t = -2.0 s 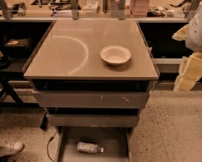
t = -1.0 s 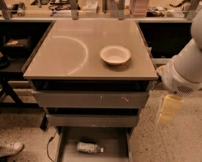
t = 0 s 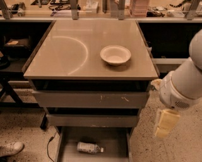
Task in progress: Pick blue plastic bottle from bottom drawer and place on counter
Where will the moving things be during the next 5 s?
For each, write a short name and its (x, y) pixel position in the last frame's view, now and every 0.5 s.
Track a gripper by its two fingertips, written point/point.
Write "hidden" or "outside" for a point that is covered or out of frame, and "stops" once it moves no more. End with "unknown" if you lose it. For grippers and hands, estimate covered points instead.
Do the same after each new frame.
robot gripper: (158, 138)/(152, 83) (137, 158)/(131, 106) (129, 161)/(123, 119) (114, 161)/(111, 126) (106, 161)/(104, 130) (101, 161)/(100, 132) (99, 161)/(99, 133) (101, 161)/(102, 132) (102, 161)/(105, 131) (101, 161)/(104, 132) (100, 161)/(104, 134)

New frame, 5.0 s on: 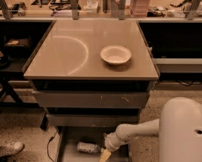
robot gripper: (100, 161)/(104, 134) (99, 161)/(103, 136) (96, 161)/(100, 137) (93, 161)/(97, 138) (92, 161)/(96, 138) (91, 161)/(95, 138) (89, 161)/(93, 138) (88, 161)/(92, 138) (87, 161)/(92, 138) (86, 157)/(89, 142) (85, 156)/(87, 145)

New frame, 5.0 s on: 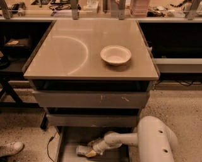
clear plastic bottle with blue-white label: (89, 151) (89, 151) (91, 150) (94, 146) (97, 146) (97, 146) (100, 146) (100, 148) (100, 149) (100, 149) (98, 149)
robot gripper: (85, 156)/(87, 145) (86, 155)/(88, 145) (88, 154)/(90, 144) (92, 151)/(93, 140) (95, 150)/(96, 139) (96, 151)/(96, 139) (98, 152)/(98, 140) (97, 153)/(98, 141) (97, 155)/(98, 141) (96, 156)/(97, 141) (94, 157)/(95, 140)

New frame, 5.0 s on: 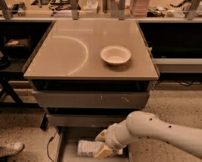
clear plastic bottle with blue-white label: (98, 149) (98, 145) (96, 132) (93, 121) (92, 115) (83, 99) (80, 91) (72, 76) (63, 62) (59, 62) (52, 54)
robot gripper: (94, 157)/(95, 140) (93, 152)/(95, 135) (91, 140)/(93, 122) (89, 131)/(91, 112) (86, 126)/(89, 106) (77, 110)/(79, 88) (74, 103)/(76, 80) (67, 87)/(69, 65) (58, 71)/(60, 52) (54, 71)/(55, 50) (48, 63)/(49, 42)

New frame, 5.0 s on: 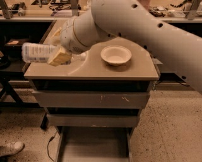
clear plastic bottle with blue-white label: (52, 54) (48, 47) (48, 46) (51, 46) (55, 49) (57, 53) (58, 55) stops
robot gripper: (48, 63)/(49, 42) (44, 55)/(44, 36) (44, 53)/(44, 35) (47, 52)/(48, 36) (51, 55)/(52, 40) (54, 58)/(55, 44) (55, 60)/(56, 46) (54, 61)/(56, 47) stops

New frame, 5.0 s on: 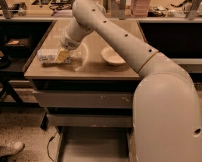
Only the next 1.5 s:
robot gripper: (55, 62)/(57, 48) (59, 69)/(60, 40) (58, 67)/(59, 37) (69, 48)/(68, 15)

